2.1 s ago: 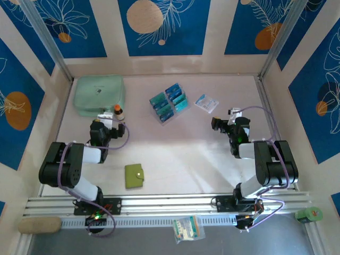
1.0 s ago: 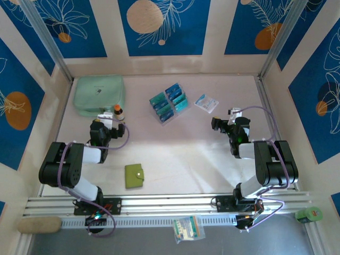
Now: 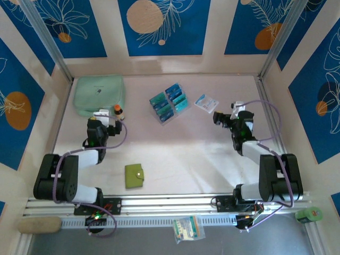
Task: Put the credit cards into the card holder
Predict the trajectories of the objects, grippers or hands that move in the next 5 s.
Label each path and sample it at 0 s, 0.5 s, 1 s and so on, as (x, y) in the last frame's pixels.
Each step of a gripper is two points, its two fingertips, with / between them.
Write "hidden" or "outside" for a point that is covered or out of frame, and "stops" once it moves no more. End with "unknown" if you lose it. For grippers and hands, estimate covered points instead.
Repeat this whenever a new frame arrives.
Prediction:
olive green card holder: (134, 176) (134, 176) (134, 176) (134, 176) (134, 176) (134, 176) (134, 174) (135, 171) (141, 162) (155, 144) (161, 135)
robot's left gripper: (98, 118)/(116, 119) (91, 114)/(109, 107) (107, 137)/(123, 129) (110, 139)/(127, 133) (111, 140)/(128, 134) (111, 141)/(128, 135) (112, 142)/(129, 136) (112, 142)/(129, 137) (115, 143)/(132, 137) (131, 137)/(144, 132) (144, 130)/(154, 124)
robot's right gripper: (219, 112)/(236, 113) (217, 107)/(230, 116) (169, 142)/(178, 142) (152, 171)/(157, 171) (144, 171)/(149, 172) (143, 175)/(148, 176) (139, 177)/(144, 178) (139, 175)/(140, 175) (149, 164)/(149, 164) (167, 144)/(167, 144) (170, 140)/(170, 140)

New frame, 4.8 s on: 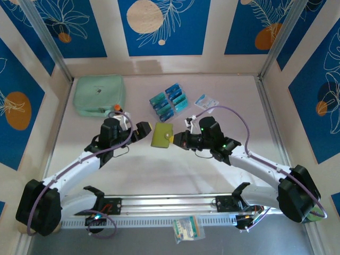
olive green card holder: (162, 135) (159, 135) (158, 136) (158, 136) (158, 136) (158, 136) (158, 136) (157, 137) (155, 138) stops
robot's left gripper: (140, 133)/(151, 127) (148, 130)/(157, 124) (151, 128)/(160, 123) (150, 128)/(159, 123) (152, 125)/(157, 122) (153, 126)/(157, 124) (156, 125)/(157, 125) (152, 126)/(153, 125) (153, 127)/(154, 126) (152, 128)/(153, 128) (153, 130)/(154, 130)
robot's right gripper: (171, 140)/(171, 140) (168, 139)/(168, 139) (167, 141)/(167, 141) (167, 141)/(167, 141) (167, 140)/(167, 141) (167, 141)/(167, 141) (166, 141)/(167, 141) (172, 136)/(180, 139) (157, 140)/(168, 139) (159, 140)/(165, 140) (163, 141)/(163, 141)

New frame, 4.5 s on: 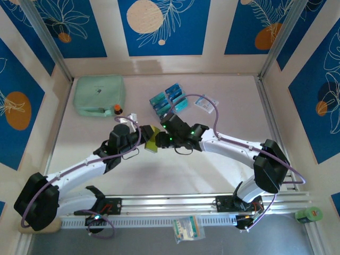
olive green card holder: (154, 140) (156, 140) (158, 141) (157, 141) (155, 142) (153, 143) (156, 138) (161, 128) (166, 119) (170, 113) (172, 110)
robot's left gripper: (152, 128)/(153, 128) (153, 130)/(154, 130) (156, 129)/(157, 129) (157, 130)/(158, 129) (156, 131)/(157, 130) (154, 132)/(155, 132) (156, 130)/(157, 130) (159, 122)/(160, 121) (160, 110)/(160, 109) (163, 101)/(163, 100) (164, 101)/(164, 101)
robot's right gripper: (160, 140)/(165, 140) (164, 141)/(164, 141) (186, 145)/(188, 145) (162, 138)/(172, 139) (161, 141)/(167, 141) (159, 142)/(159, 142) (171, 146)/(171, 146) (183, 146)/(184, 146) (187, 130)/(192, 133) (182, 123)/(185, 127) (184, 120)/(186, 123)

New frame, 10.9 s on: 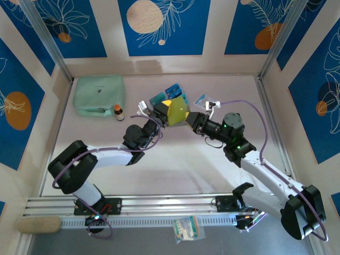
olive green card holder: (177, 112) (177, 112) (177, 112) (178, 115) (179, 127) (180, 145) (176, 147) (172, 150) (170, 152) stops
robot's left gripper: (171, 103)/(170, 102) (171, 103)/(171, 102) (171, 103)/(171, 102) (171, 104)/(170, 102) (154, 124)/(155, 114) (150, 116)/(167, 113) (158, 128)/(178, 134) (145, 136)/(164, 143) (141, 141)/(158, 149) (140, 141)/(158, 148) (139, 144)/(157, 150)
robot's right gripper: (183, 115)/(184, 118) (181, 114)/(182, 117) (181, 115)/(182, 117) (183, 116)/(183, 117) (186, 130)/(186, 131) (184, 147)/(185, 147) (185, 147)/(185, 147) (182, 149)/(182, 150) (177, 154)/(177, 154) (177, 151)/(181, 153) (191, 144)/(195, 146)

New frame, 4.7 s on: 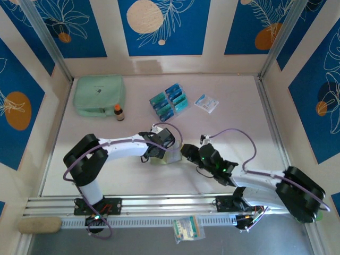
robot's left gripper: (140, 142)/(157, 149) (140, 144)/(157, 150) (139, 143)/(157, 150) (139, 144)/(157, 150) (136, 141)/(154, 145) (130, 139)/(149, 140) (136, 140)/(155, 142) (136, 146)/(154, 148) stops
robot's right gripper: (183, 146)/(187, 148) (188, 145)/(191, 146) (174, 144)/(174, 144) (173, 147)/(173, 148) (171, 149)/(171, 149) (165, 153)/(165, 153) (164, 152)/(164, 152) (169, 151)/(170, 151) (173, 153)/(173, 153) (163, 151)/(163, 151) (162, 155)/(162, 155)

